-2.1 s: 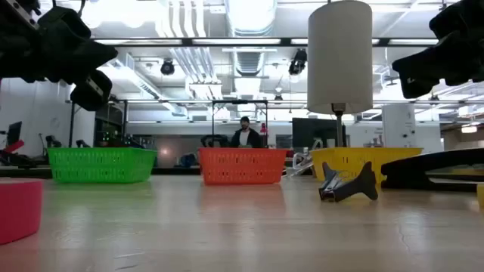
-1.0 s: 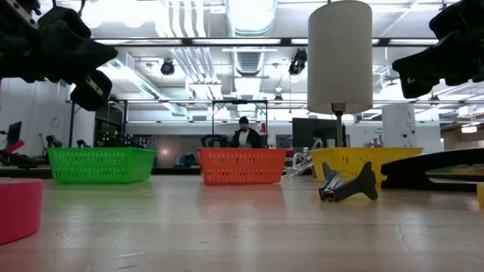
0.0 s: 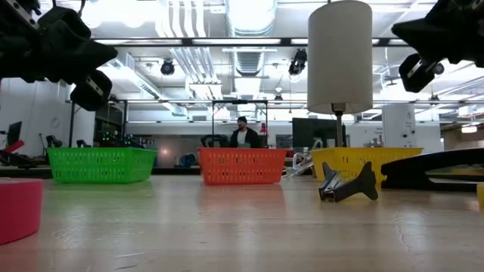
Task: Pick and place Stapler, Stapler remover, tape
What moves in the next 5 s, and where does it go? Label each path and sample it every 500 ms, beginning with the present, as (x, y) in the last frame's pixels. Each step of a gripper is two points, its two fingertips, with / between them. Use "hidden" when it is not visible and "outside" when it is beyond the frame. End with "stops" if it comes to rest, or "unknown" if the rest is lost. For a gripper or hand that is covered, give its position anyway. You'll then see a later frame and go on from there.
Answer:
black stapler: (439, 170) (439, 170) (439, 170) (439, 170) (439, 170) (439, 170) (439, 170) (439, 171) (414, 150) (390, 129) (366, 109)
robot's right gripper: (393, 30)/(393, 30) outside (426, 7)/(426, 7) (435, 76)/(430, 87) (466, 105)/(457, 109) (469, 137)/(459, 136) (465, 159)/(456, 157) (472, 166)/(465, 164) (467, 152)/(458, 152) (441, 101)/(428, 105) (390, 102)/(383, 101)

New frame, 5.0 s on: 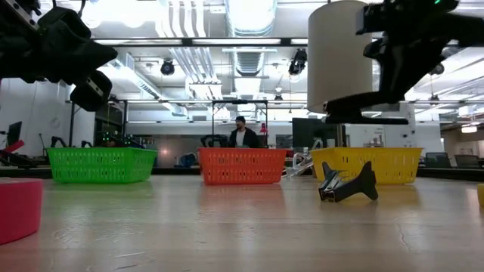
black stapler: (366, 109) (360, 123) (355, 137) (355, 147) (358, 155) (361, 162) (363, 167) stops
robot's right gripper: (390, 102)/(383, 101) (381, 121)/(374, 118) (381, 132)/(373, 130) (372, 142)/(365, 138) (377, 152)/(370, 148) (375, 152)/(365, 146) (376, 137)/(367, 133) (398, 110)/(383, 112) (476, 132)/(440, 135) outside/(464, 177) outside/(475, 173)

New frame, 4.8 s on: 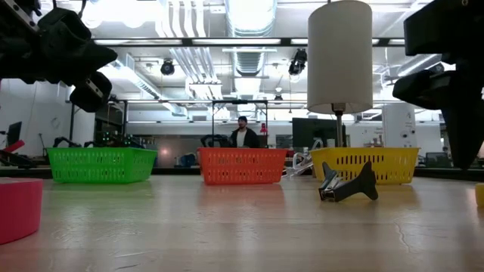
small yellow stapler: (480, 196) (480, 196) (481, 195) (438, 164) (396, 133) (359, 112) (346, 133) (342, 147) (341, 154) (340, 167) (340, 169)
robot's right gripper: outside/(468, 169) outside/(482, 188) outside outside (426, 132)/(424, 132) (350, 112)/(350, 111) (340, 134)/(339, 133) (338, 146)/(337, 145) (334, 149)/(333, 148) (335, 151)/(333, 147) (325, 139)/(323, 134)

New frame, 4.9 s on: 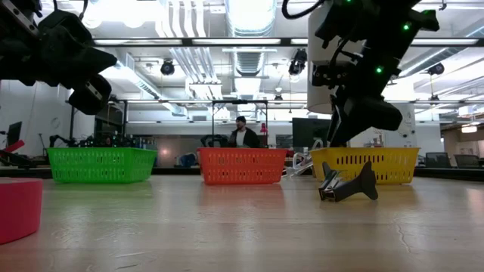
red tape roll: hidden hidden hidden hidden hidden hidden hidden hidden hidden (450, 119) (299, 106)
robot's right gripper: (331, 147)/(328, 141) (342, 124)/(336, 122) outside outside outside outside outside outside outside (466, 129)/(455, 129) (295, 108)/(294, 109)

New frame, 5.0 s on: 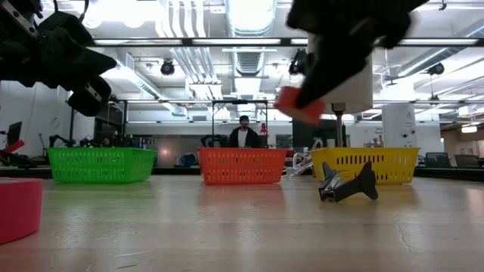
red tape roll: (299, 106) (265, 120) (256, 148) (254, 165) (253, 173) stops
robot's left gripper: (113, 67)/(112, 66) (113, 67)/(112, 66) (113, 67)/(112, 66) (113, 68)/(112, 67) (113, 69)/(112, 68) (112, 72)/(111, 71) (112, 73)/(111, 72) stops
robot's right gripper: (295, 108)/(294, 109) (253, 118)/(253, 119) (253, 152)/(254, 152) (250, 148)/(253, 148) (275, 123)/(276, 126) (380, 50)/(360, 63) outside outside outside outside (417, 108)/(409, 108)

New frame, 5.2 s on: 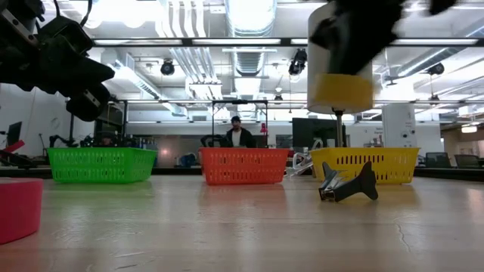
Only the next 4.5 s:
yellow tape roll: (343, 92) (262, 111) (252, 141) (250, 153) (248, 162) stops
robot's right gripper: (332, 92)/(329, 93) (263, 109)/(263, 109) (253, 137)/(254, 137) (250, 139)/(251, 139) (260, 130)/(263, 130) (348, 94)/(341, 98) outside outside outside outside

